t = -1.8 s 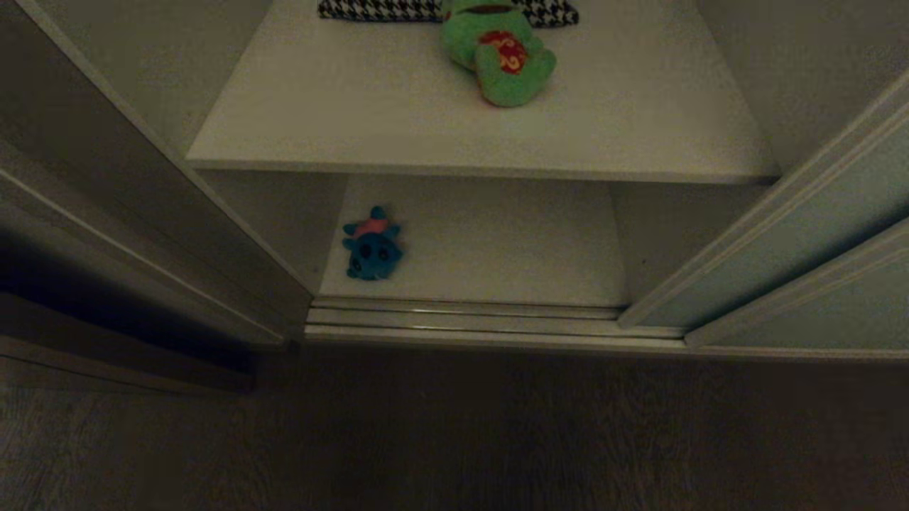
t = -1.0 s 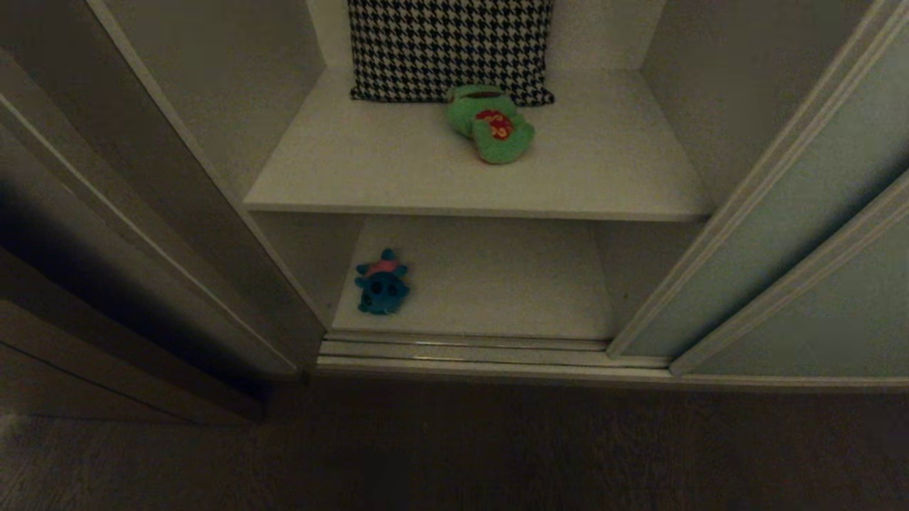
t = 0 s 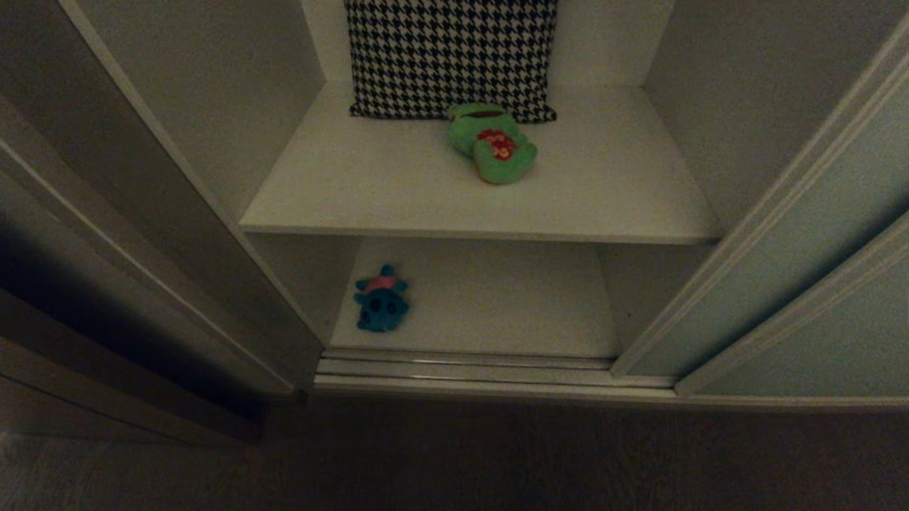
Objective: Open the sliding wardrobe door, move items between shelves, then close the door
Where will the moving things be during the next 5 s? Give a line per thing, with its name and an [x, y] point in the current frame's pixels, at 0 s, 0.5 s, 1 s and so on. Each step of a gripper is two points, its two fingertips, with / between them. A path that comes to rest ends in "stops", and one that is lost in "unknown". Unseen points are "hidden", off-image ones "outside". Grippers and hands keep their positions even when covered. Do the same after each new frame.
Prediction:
green frog plush toy: [491, 143] [495, 170] [496, 172] [496, 172] [496, 172] [496, 172] [496, 172] [496, 172] [499, 168] [495, 169] [482, 144]
robot's left gripper: outside outside outside outside [289, 59]/[290, 59] [427, 146]/[436, 139] [458, 186]/[492, 156] [468, 195]/[508, 160] [472, 184]/[517, 153] [480, 190]/[514, 175] [488, 178]/[501, 173]

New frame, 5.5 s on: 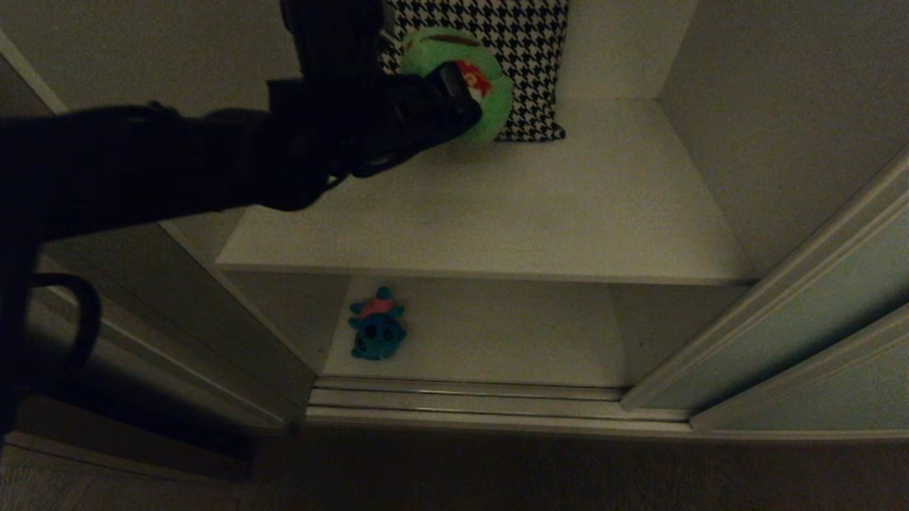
green frog plush toy: [456, 85] [319, 61] [87, 255] [78, 406] [72, 479] stops
robot's left gripper: [454, 108]/[470, 99] [318, 82]/[340, 77] [34, 318]/[60, 323] outside outside stops

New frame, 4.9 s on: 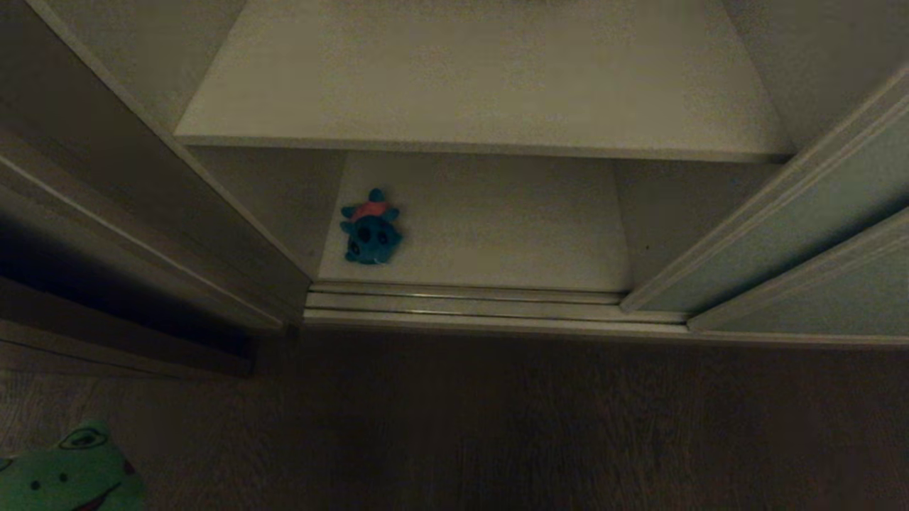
green frog plush toy: [68, 481] [68, 481] [69, 481] [71, 480] [78, 475] [144, 437] [282, 339] [388, 235] [412, 197] [435, 158] [448, 152]
robot's left gripper: outside outside outside outside outside outside [282, 345]/[297, 349] [391, 244]/[404, 244] [416, 197]/[429, 196] [435, 168]/[449, 168] [449, 178]/[462, 177]

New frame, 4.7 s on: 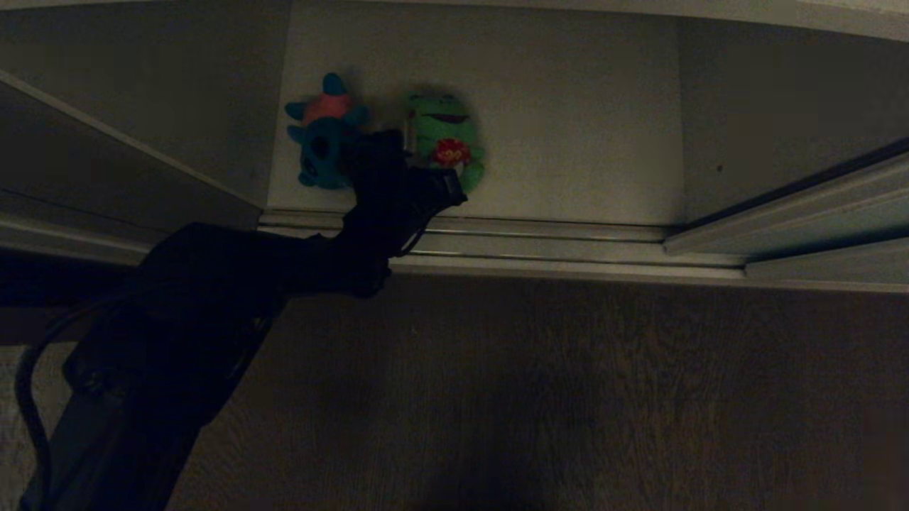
robot's left gripper: [441, 166]/[455, 166] [446, 179]/[466, 179] [432, 162]/[472, 160] [425, 142]/[468, 138] [413, 117]/[414, 116] [270, 184]/[271, 184] [99, 406]/[101, 406] outside outside outside outside

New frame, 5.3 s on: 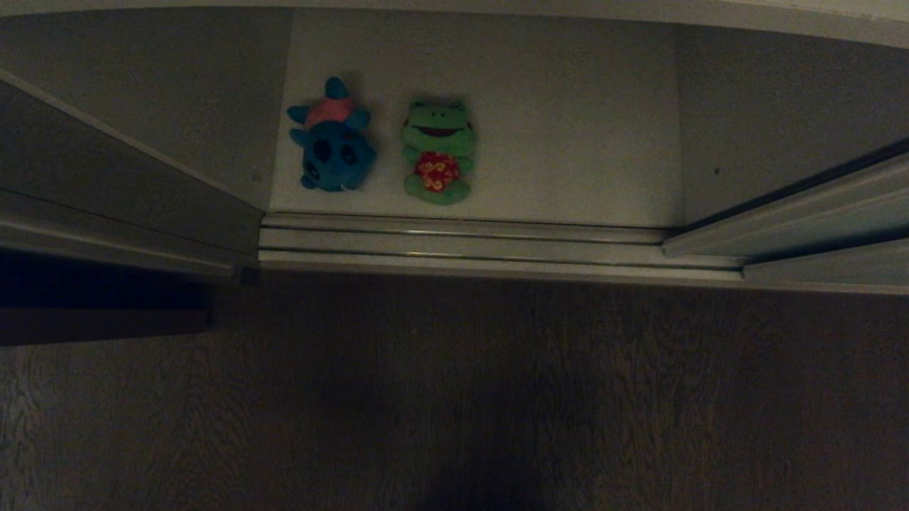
green frog plush toy: [438, 150] [438, 151] [439, 166] [443, 194] [446, 221] [447, 247] [448, 272] [449, 285] stops

